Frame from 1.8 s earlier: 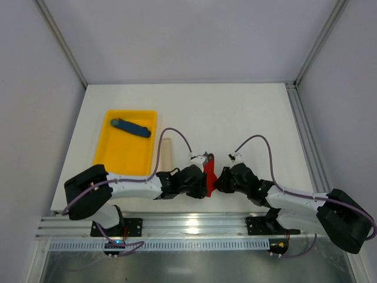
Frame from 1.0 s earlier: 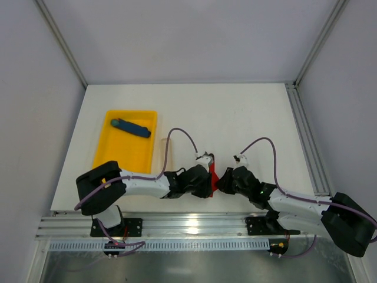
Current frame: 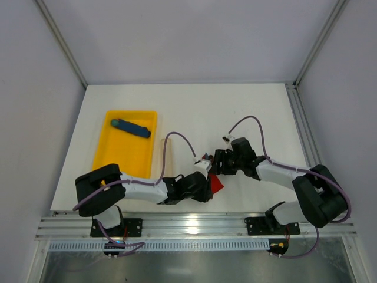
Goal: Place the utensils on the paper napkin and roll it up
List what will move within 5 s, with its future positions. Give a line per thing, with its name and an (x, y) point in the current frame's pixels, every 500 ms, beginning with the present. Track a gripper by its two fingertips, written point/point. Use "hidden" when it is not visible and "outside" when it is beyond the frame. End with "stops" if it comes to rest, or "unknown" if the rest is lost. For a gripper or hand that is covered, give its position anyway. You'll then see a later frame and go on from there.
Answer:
robot's left gripper: (208, 194)/(212, 195) (208, 195)/(212, 196) (206, 196)/(210, 197) (206, 196)/(210, 198) (201, 184)/(215, 188) (184, 182)/(198, 185) (194, 181)/(205, 185) (195, 177)/(204, 181) (202, 176)/(208, 180) (205, 176)/(210, 179) (208, 176)/(209, 177)
robot's right gripper: (208, 172)/(218, 172) (205, 170)/(213, 170) (207, 172)/(213, 172) (210, 174)/(210, 174) (211, 174)/(211, 174) (211, 173)/(212, 173) (213, 168)/(213, 168) stops

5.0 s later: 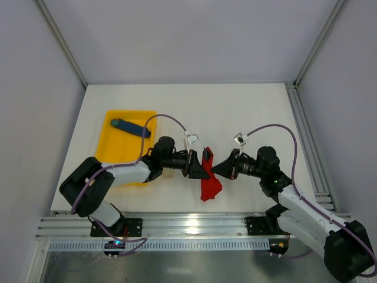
red napkin roll with utensils: (209, 175) (210, 169) (207, 161) stops
robot's left gripper: (208, 176)/(209, 177) (207, 169)/(208, 169) (206, 162)/(207, 162) (208, 160)/(208, 160) (209, 162)/(209, 162) (209, 163)/(209, 163) (209, 165)/(210, 166) (208, 167)/(209, 167) (208, 167)/(209, 167) (209, 167)/(209, 167) (210, 164)/(214, 168)
robot's right gripper: (211, 169)/(211, 169) (218, 160)/(223, 158) (208, 173)/(214, 171) (210, 169)/(217, 166) (209, 168)/(218, 164) (206, 170)/(215, 165) (206, 173)/(213, 167) (208, 175)/(216, 168) (206, 176)/(213, 169) (210, 173)/(211, 171) (210, 171)/(210, 170)

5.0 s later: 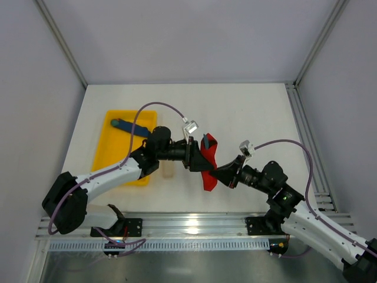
robot's right gripper: (210, 172)/(210, 171) (206, 172)/(207, 171) (207, 175)/(209, 171) (208, 178)/(208, 178) (211, 179)/(215, 174) (215, 174)/(220, 169) (208, 177)/(212, 174) (207, 180)/(211, 176) (208, 179)/(208, 179) (211, 178)/(215, 172) (207, 174)/(211, 169)

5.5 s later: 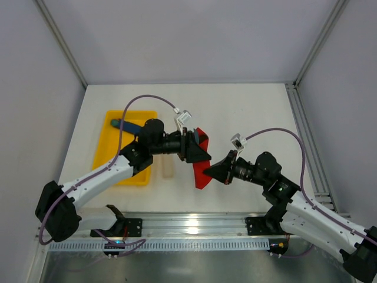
red napkin roll with utensils: (201, 159) (187, 149) (137, 140) (127, 146) (128, 151) (128, 151) (124, 149) (125, 153) (126, 154) stops
robot's left gripper: (206, 153)/(211, 157) (173, 138)/(186, 139) (127, 141)/(145, 135) (121, 145)/(138, 137) (119, 158)/(122, 156) (117, 157)/(118, 155) (113, 154)/(115, 151) (116, 155)/(118, 152) (118, 155)/(120, 153) (118, 156)/(120, 153) (121, 157)/(123, 155)
robot's right gripper: (204, 170)/(204, 170) (192, 160)/(192, 160) (138, 146)/(138, 146) (131, 156)/(131, 156) (131, 158)/(131, 158) (131, 158)/(131, 158) (125, 156)/(125, 156) (126, 161)/(128, 161) (128, 160)/(133, 160) (129, 158)/(134, 158) (130, 156)/(136, 156)

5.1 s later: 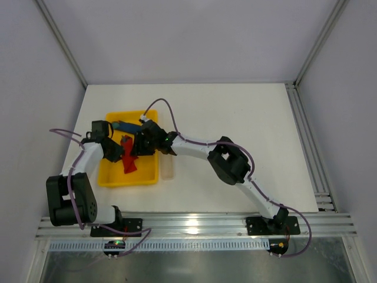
robot's left gripper: (121, 157)/(123, 155) (122, 158)/(124, 156) (125, 157)/(127, 154) (126, 158)/(129, 155) (126, 159)/(129, 155) (127, 159)/(129, 155) (127, 158)/(130, 154) (128, 157)/(130, 153) (130, 161)/(131, 160) (135, 166)/(136, 166) (136, 167)/(137, 166)
robot's right gripper: (131, 156)/(138, 156) (133, 148)/(140, 147) (128, 152)/(134, 151) (130, 159)/(135, 157) (132, 160)/(137, 159) (132, 162)/(138, 161) (134, 160)/(135, 160) (133, 160)/(133, 160) (134, 159)/(134, 159) (134, 159)/(135, 159) (136, 157)/(139, 157)

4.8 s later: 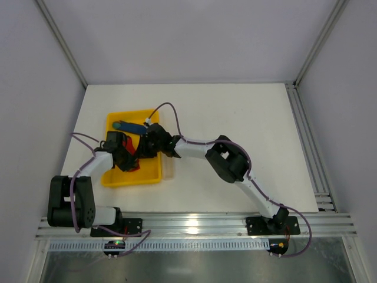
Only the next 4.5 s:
robot's left gripper: (136, 167)/(136, 166) (136, 166)/(137, 165) (136, 166)/(137, 165) (135, 166)/(136, 165) (135, 166)/(136, 165) (134, 163)/(136, 161) (129, 159)/(133, 154) (127, 158)/(131, 154) (125, 160)/(130, 156) (126, 167)/(130, 163)

